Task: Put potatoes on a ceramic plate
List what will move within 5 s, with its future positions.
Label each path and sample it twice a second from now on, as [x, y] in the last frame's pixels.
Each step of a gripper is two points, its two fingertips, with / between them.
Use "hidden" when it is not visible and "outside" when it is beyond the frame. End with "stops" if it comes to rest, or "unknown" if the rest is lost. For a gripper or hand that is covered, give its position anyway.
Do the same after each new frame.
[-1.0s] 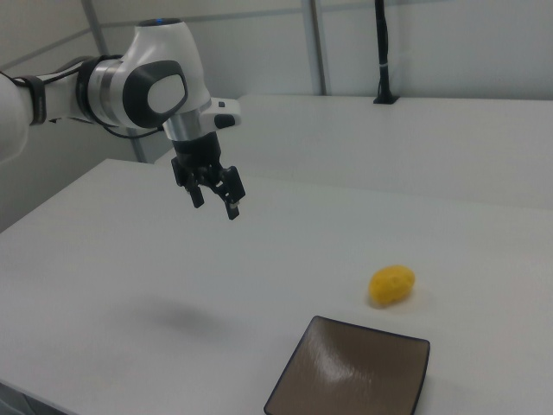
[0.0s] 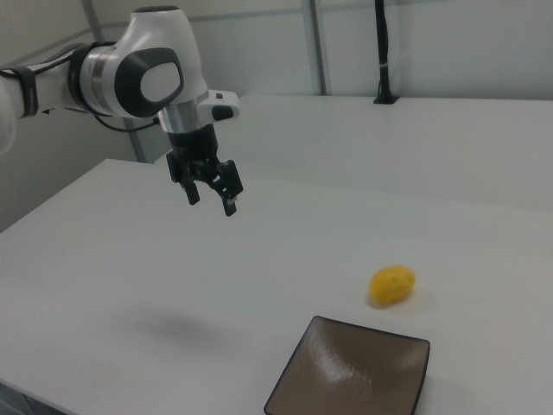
gripper: [231, 214]/[198, 204] [255, 207]/[222, 195] [298, 205]/[266, 190] [339, 219]/[309, 201] [371, 230]/[345, 209] [395, 260]/[371, 239] [409, 271]/[385, 251] [410, 288]/[386, 269] [409, 294]/[388, 279] [408, 294]/[390, 280] [416, 276]/[398, 263]

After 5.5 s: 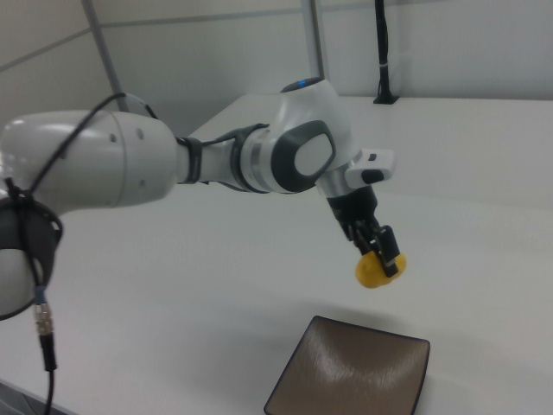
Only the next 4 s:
yellow potato: [380, 268] [370, 310] [361, 353] [351, 395] stops
gripper: [392, 274]/[373, 262] [358, 296]/[335, 286] [348, 318]/[323, 306] [351, 315]/[319, 300] [338, 284]/[308, 265] [284, 235]/[255, 217] [248, 219]/[218, 204] [234, 218]/[203, 205] [215, 212]/[183, 201]

